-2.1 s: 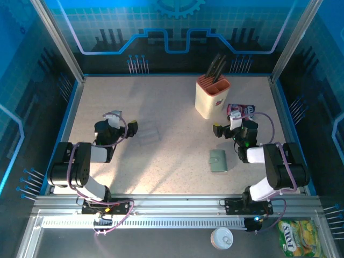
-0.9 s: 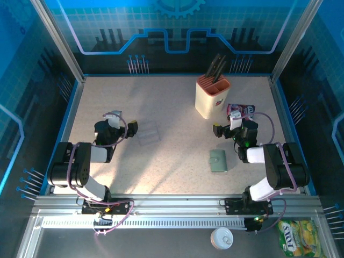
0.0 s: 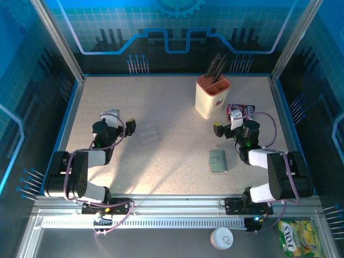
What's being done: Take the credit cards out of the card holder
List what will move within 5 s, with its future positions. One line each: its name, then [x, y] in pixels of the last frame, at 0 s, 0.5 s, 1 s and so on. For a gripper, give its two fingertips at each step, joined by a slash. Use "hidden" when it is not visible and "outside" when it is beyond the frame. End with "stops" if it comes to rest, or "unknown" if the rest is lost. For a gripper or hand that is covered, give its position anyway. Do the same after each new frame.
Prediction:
clear plastic card stand: [148, 134] [148, 134] [148, 134] [148, 133] [152, 132] [163, 126] [170, 124] [175, 123] [176, 123] stops
robot's left gripper: [116, 117]/[133, 119] [112, 113]/[130, 112] [124, 129]/[138, 122] [134, 139]/[145, 131] [142, 137]/[153, 129] [153, 128]/[164, 121] [160, 124]/[171, 118] [165, 123]/[176, 117] [166, 121]/[177, 115] [166, 122]/[177, 115] [157, 118]/[169, 112]
robot's right gripper: [216, 122]/[233, 116] [211, 123]/[228, 116] [209, 128]/[226, 127] [190, 139]/[205, 138] [190, 137]/[204, 137] [192, 137]/[207, 137] [195, 139]/[211, 139] [197, 139]/[212, 139] [198, 142]/[214, 143] [201, 147]/[219, 149] [209, 151]/[227, 154]

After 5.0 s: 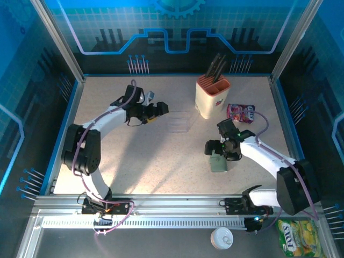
green card holder: [218, 161] [216, 162] [214, 165] [215, 167] [219, 169] [219, 169] [219, 169] [219, 170] [220, 170] [210, 165] [188, 157]
robot's left gripper: [156, 118]/[168, 112] [138, 113]/[151, 106] [133, 118]/[145, 111] [131, 121]/[144, 114] [132, 122]/[144, 115] stops
robot's right gripper: [209, 151]/[227, 154] [204, 152]/[222, 155] [188, 156]/[205, 156] [188, 168]/[206, 166] [204, 166]/[224, 169] [211, 162]/[228, 174] [211, 164]/[227, 176] [212, 165]/[229, 176] [212, 166]/[228, 175] [208, 163]/[223, 170] [180, 157]/[195, 158]

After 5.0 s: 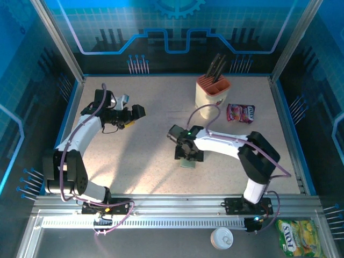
green card holder: [189, 157] [177, 153] [175, 151] stops
robot's left gripper: [134, 122]/[146, 115] [134, 129]/[146, 121] [135, 129]/[146, 120] [140, 132]/[152, 124] [146, 141]/[157, 133] [149, 143]/[157, 135] [153, 141]/[158, 136] [161, 148]/[165, 143] [168, 149]/[172, 146] [173, 151]/[173, 151] [172, 152]/[172, 152]
robot's right gripper: [182, 157]/[197, 158] [169, 154]/[183, 151] [169, 153]/[183, 151] [169, 155]/[185, 153] [168, 152]/[182, 150] [173, 152]/[182, 149] [174, 153]/[181, 151] [177, 151]/[180, 151] stops

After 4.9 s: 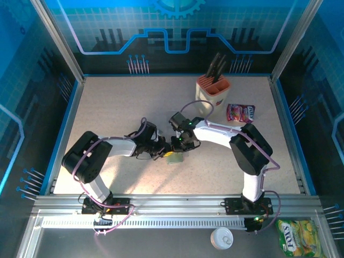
robot's left gripper: [172, 152]/[172, 152] [172, 153]/[172, 152] [172, 152]/[172, 152] [172, 152]/[173, 151] [172, 152]/[174, 151] [172, 152]/[174, 151] [169, 146]/[172, 143] [161, 136]/[165, 133] [157, 138]/[160, 136] [162, 145]/[162, 145] [163, 151]/[163, 151]
robot's right gripper: [177, 151]/[177, 151] [179, 150]/[179, 150] [186, 152]/[186, 152] [187, 152]/[191, 151] [184, 152]/[187, 152] [183, 153]/[185, 153] [183, 150]/[184, 150] [182, 148]/[183, 148] [176, 147]/[177, 146] [186, 150]/[187, 150] [194, 156]/[195, 156]

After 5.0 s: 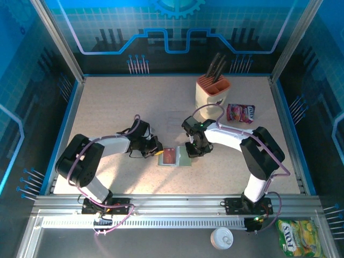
robot's right gripper: [194, 156]/[195, 156] [195, 156]/[196, 156] [192, 155]/[194, 155] [192, 156]/[194, 156] [193, 156]/[194, 156] [193, 156]/[194, 156] [193, 156]/[195, 156] [194, 156]/[199, 156] [196, 156]/[204, 156] [200, 156]/[209, 156] [201, 157]/[209, 156]

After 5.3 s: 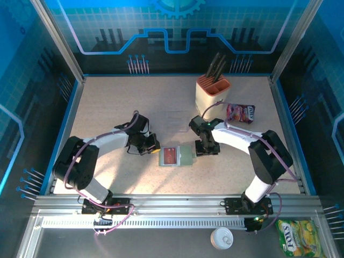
robot's left gripper: [159, 150]/[159, 149] [161, 149]/[162, 149] [165, 151]/[165, 150] [165, 153]/[166, 153] [165, 156]/[165, 156] stops
robot's right gripper: [201, 154]/[210, 154] [186, 149]/[194, 149] [176, 151]/[183, 152] [173, 154]/[178, 154] [171, 154]/[176, 155] [171, 155]/[175, 156] [172, 155]/[176, 156] [174, 156]/[178, 156] [175, 157]/[179, 157] [173, 155]/[177, 156] [172, 155]/[175, 155]

